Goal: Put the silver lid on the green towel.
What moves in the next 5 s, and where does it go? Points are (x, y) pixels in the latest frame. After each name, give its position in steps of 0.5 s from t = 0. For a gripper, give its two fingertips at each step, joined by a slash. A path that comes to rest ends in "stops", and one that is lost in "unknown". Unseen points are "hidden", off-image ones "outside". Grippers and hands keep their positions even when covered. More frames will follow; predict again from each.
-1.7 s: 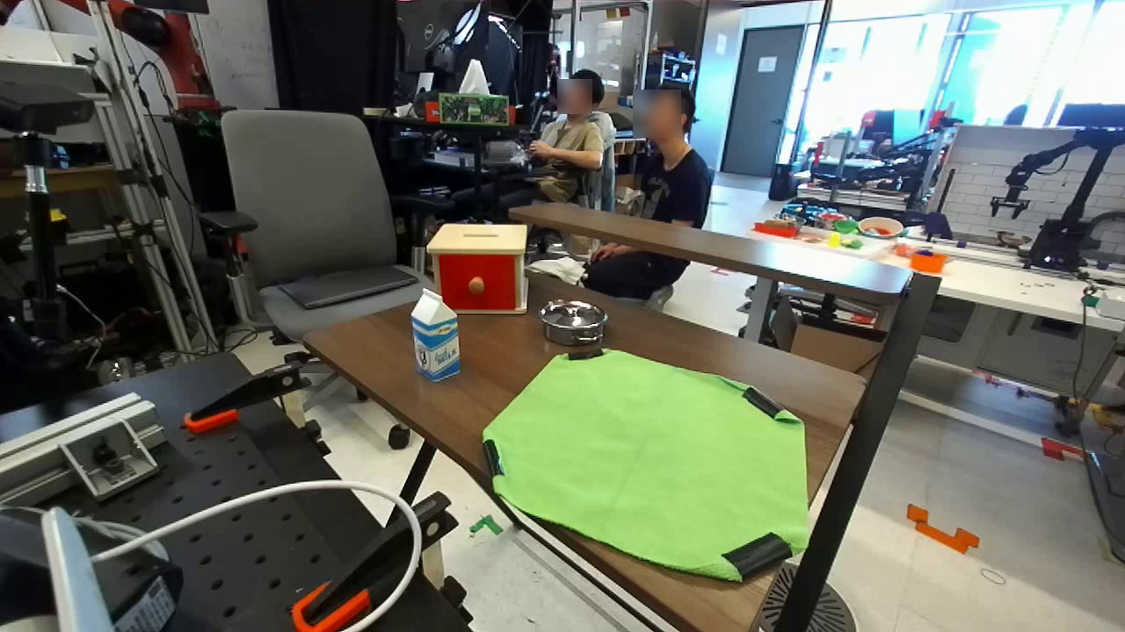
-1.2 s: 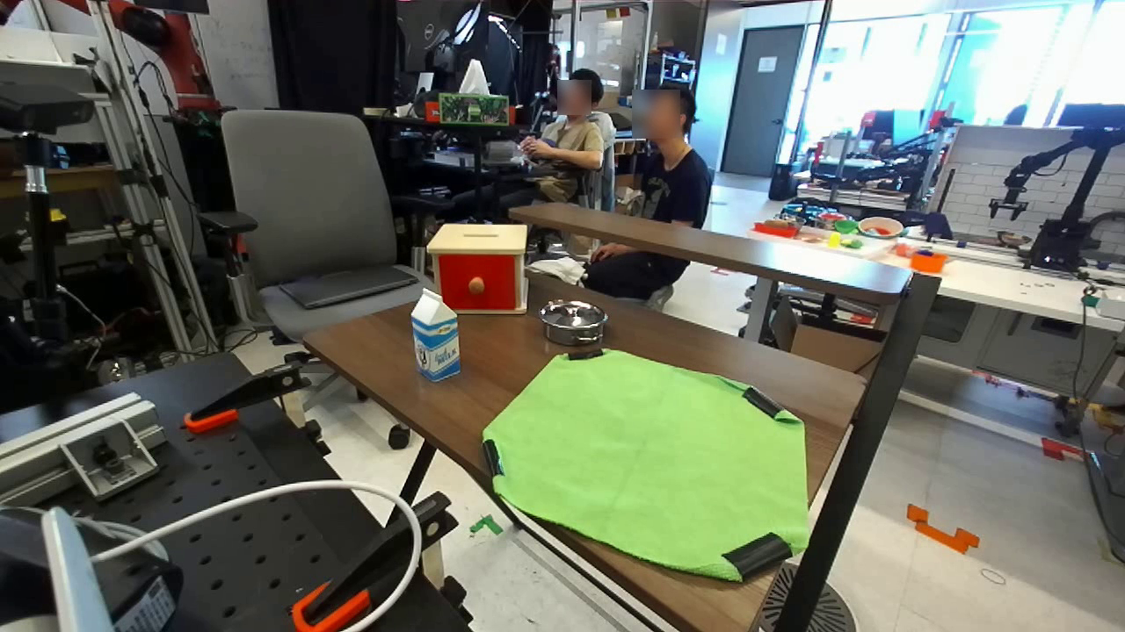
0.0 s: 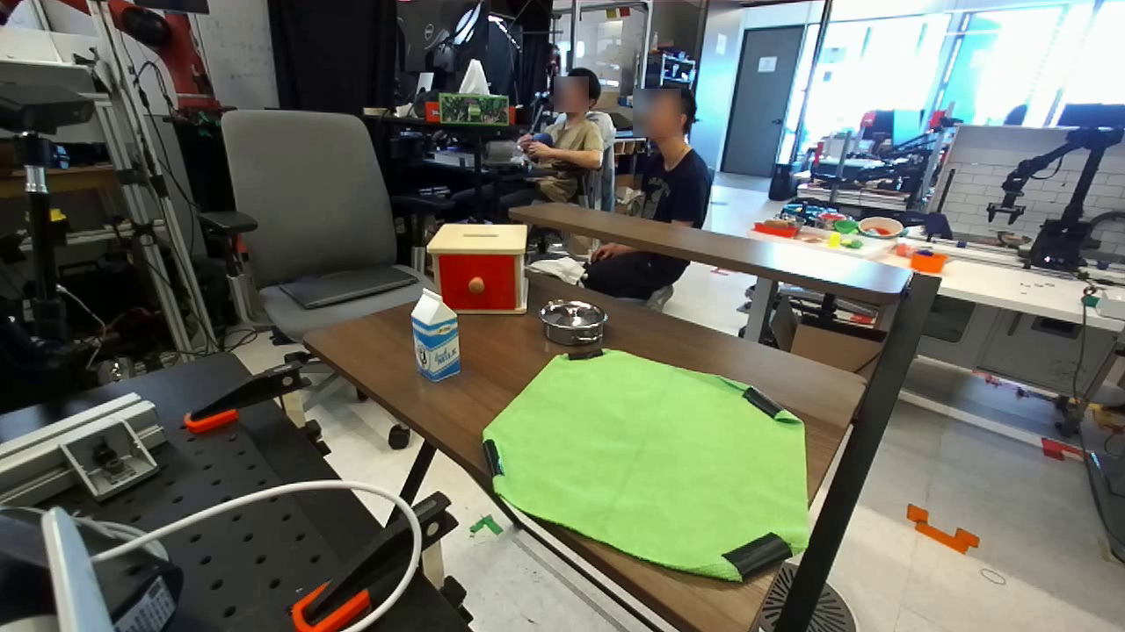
gripper: outside outside outside/(357, 26) (466, 96)/(452, 113) (529, 154)/(520, 164) (557, 208)/(543, 207) (550, 249)/(524, 235) (573, 271)/(543, 257) (581, 288)/(552, 273) (592, 294)/(561, 282) (595, 298)/(562, 289)

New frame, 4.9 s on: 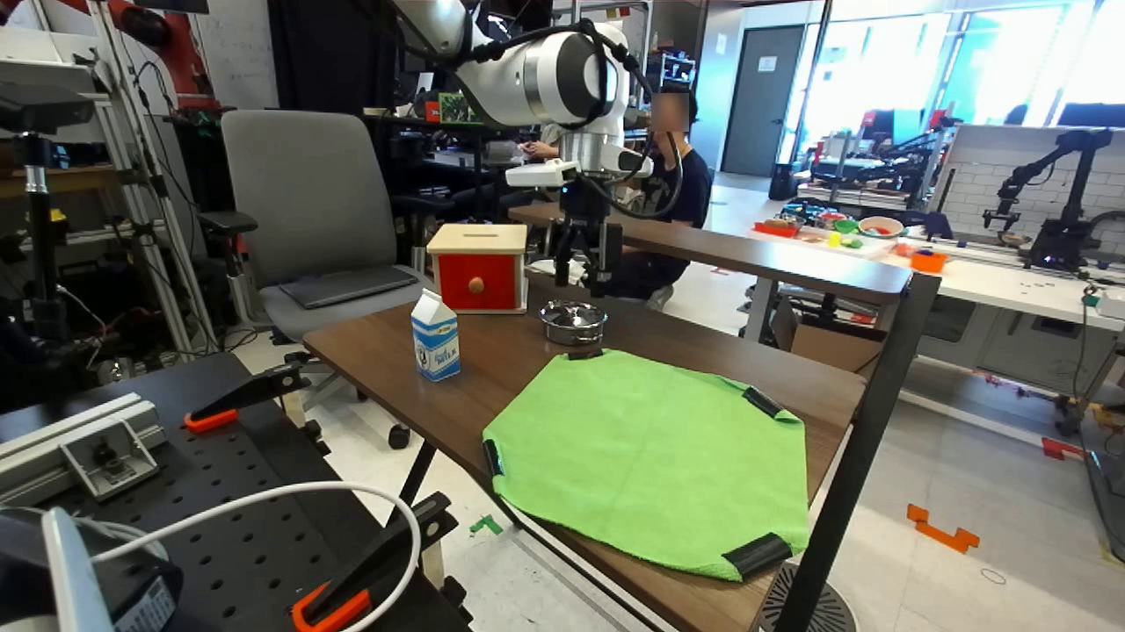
gripper: (598, 298)/(564, 288) (586, 300)/(554, 291) (583, 302)/(556, 294) (586, 305)/(560, 298) (584, 311)/(559, 303) (575, 298)/(551, 291) (575, 302)/(551, 297) (572, 310)/(551, 306) stops

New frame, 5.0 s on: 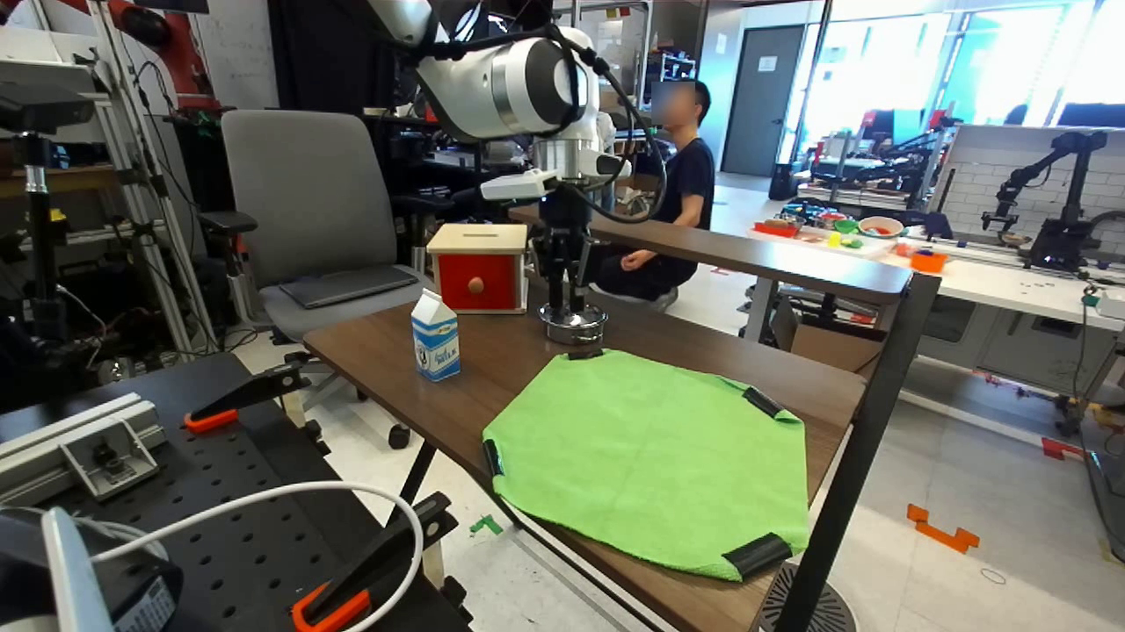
silver lid: (571, 314) (572, 314) (575, 315) (575, 310) (573, 298) (584, 320) (608, 360) (607, 401) (594, 432) (591, 442) (591, 442)
gripper: (578, 312)/(558, 307) (581, 311)/(563, 307) (577, 312)/(569, 310) (577, 304)/(569, 302) (574, 292)/(565, 291) (590, 315)/(580, 313) (612, 357)/(601, 354) (609, 396)/(599, 392) (594, 423)/(586, 419) (614, 405)/(586, 393) (645, 270)/(600, 271)

